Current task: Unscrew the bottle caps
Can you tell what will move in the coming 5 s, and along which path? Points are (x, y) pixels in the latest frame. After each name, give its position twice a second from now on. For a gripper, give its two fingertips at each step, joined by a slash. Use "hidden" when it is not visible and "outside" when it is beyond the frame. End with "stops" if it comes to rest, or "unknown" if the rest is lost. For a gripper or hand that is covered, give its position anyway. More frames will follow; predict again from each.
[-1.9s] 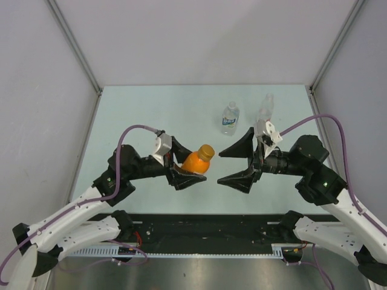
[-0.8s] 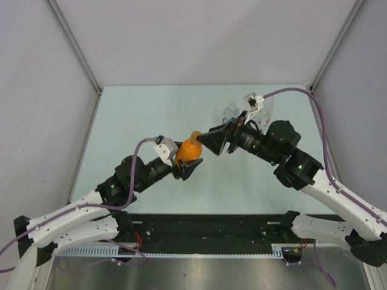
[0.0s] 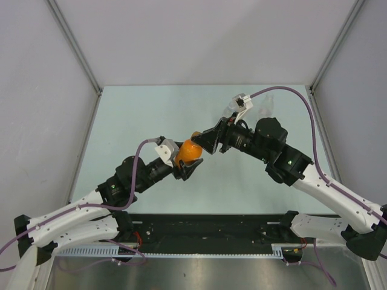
orange juice bottle: (189, 151) (190, 153) (195, 167) (202, 185) (203, 188) (193, 161) (182, 152) (176, 152) (177, 153) (182, 152) (196, 159)
gold bottle cap: (197, 137) (198, 140) (207, 156) (221, 174) (231, 168) (234, 148) hidden hidden hidden hidden (227, 156)
robot's left gripper: (190, 144)/(202, 158) (191, 145)/(203, 159) (205, 161)/(207, 179) (215, 188)/(205, 204) (214, 192)/(202, 208) (200, 154)/(206, 169) (178, 148)/(188, 160) (176, 149)/(187, 162) (177, 151)/(188, 163) (179, 150)/(191, 162) (203, 157)/(206, 174)
robot's right gripper: (192, 137)/(203, 132) (194, 137)/(200, 134) (203, 157)/(204, 148) (218, 185)/(215, 172) (230, 179)/(228, 165) (232, 127)/(240, 124) (230, 150)/(238, 149) (227, 158)/(234, 157) (221, 154)/(235, 154) (209, 143)/(227, 141) (220, 123)/(230, 120)

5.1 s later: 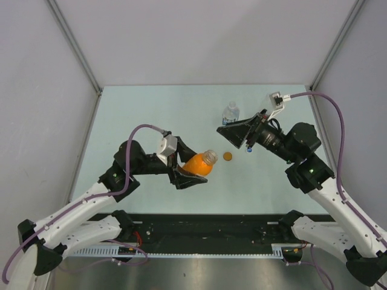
orange juice bottle: (199, 164) (199, 167) (199, 167) (197, 161) (197, 140) (199, 125) (197, 124) (193, 125) stops
robot's left gripper: (207, 161)/(207, 178) (209, 165)/(208, 182) (208, 163)/(208, 181) (203, 153)/(207, 175) (167, 141)/(184, 158) (143, 151)/(164, 160) (143, 153)/(164, 161) (145, 155)/(166, 163) stops
robot's right gripper: (218, 128)/(226, 124) (206, 157)/(213, 145) (203, 160)/(209, 151) (202, 156)/(207, 150) (201, 129)/(209, 124) (198, 119)/(206, 117) (192, 113)/(200, 112) (190, 117)/(198, 116) (190, 115)/(198, 114) (187, 122)/(201, 120) (186, 122)/(201, 120)

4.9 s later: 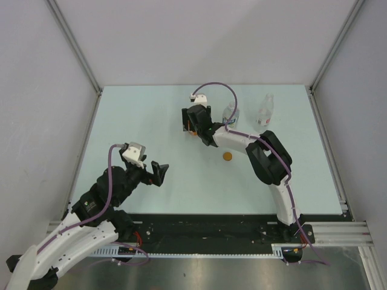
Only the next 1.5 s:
robot's left gripper: (147, 156)/(168, 164) (147, 156)/(168, 164) (150, 156)/(171, 164) (150, 150)/(171, 151)
robot's right gripper: (186, 122)/(201, 120) (185, 121)/(201, 119) (192, 137)/(210, 132) (236, 158)/(254, 154)

